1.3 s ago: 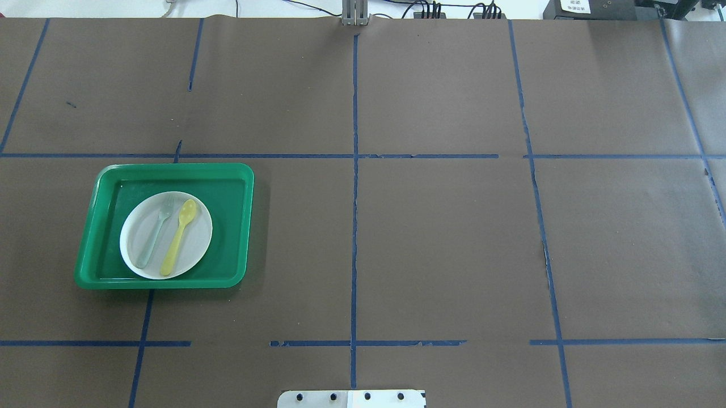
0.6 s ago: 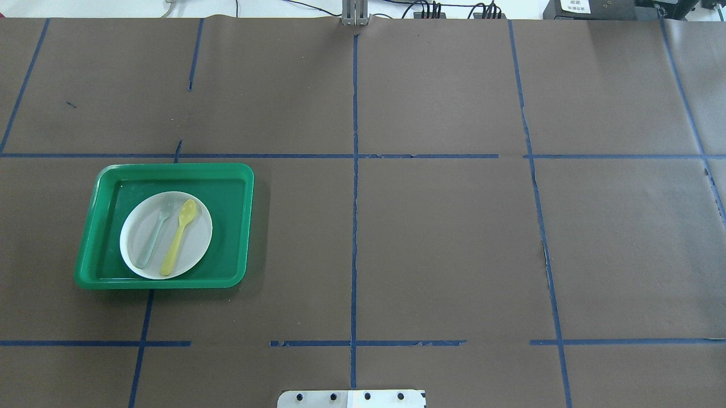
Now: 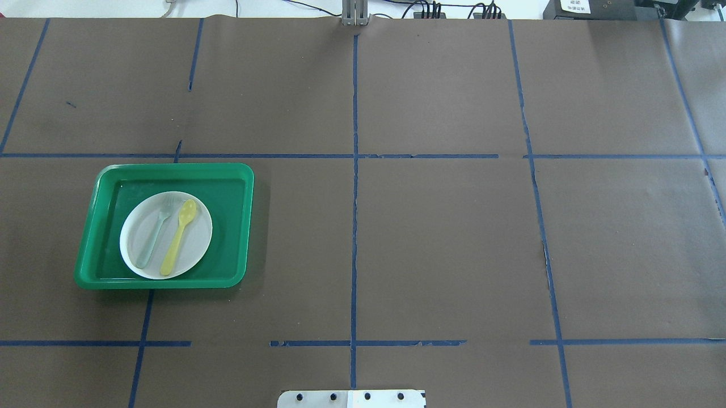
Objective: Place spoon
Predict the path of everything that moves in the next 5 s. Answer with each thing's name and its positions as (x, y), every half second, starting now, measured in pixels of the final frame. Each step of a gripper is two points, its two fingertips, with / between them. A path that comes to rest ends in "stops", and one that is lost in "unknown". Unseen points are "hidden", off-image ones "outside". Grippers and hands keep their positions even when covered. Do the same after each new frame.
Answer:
robot's left gripper: outside outside outside/(27, 149) (94, 172)/(135, 182) (134, 205)/(171, 214) (153, 223)/(186, 231) (165, 235)/(196, 242) (167, 235)/(194, 243) (176, 239)/(182, 241) (176, 237)/(182, 239) (185, 229)/(187, 230)

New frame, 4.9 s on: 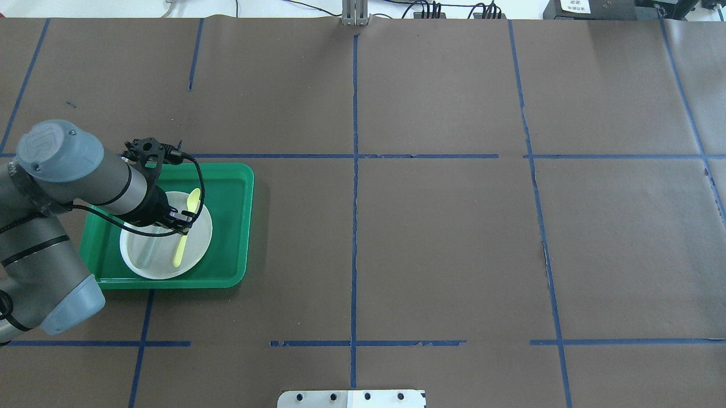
yellow plastic spoon: (187, 226) (198, 224) (208, 222) (217, 220) stops
robot's left gripper: (184, 230)/(186, 230) (205, 221)/(207, 222) (219, 220)/(221, 220) (216, 226)/(227, 226) (187, 185)/(213, 183) (57, 143)/(85, 145) outside outside outside outside outside

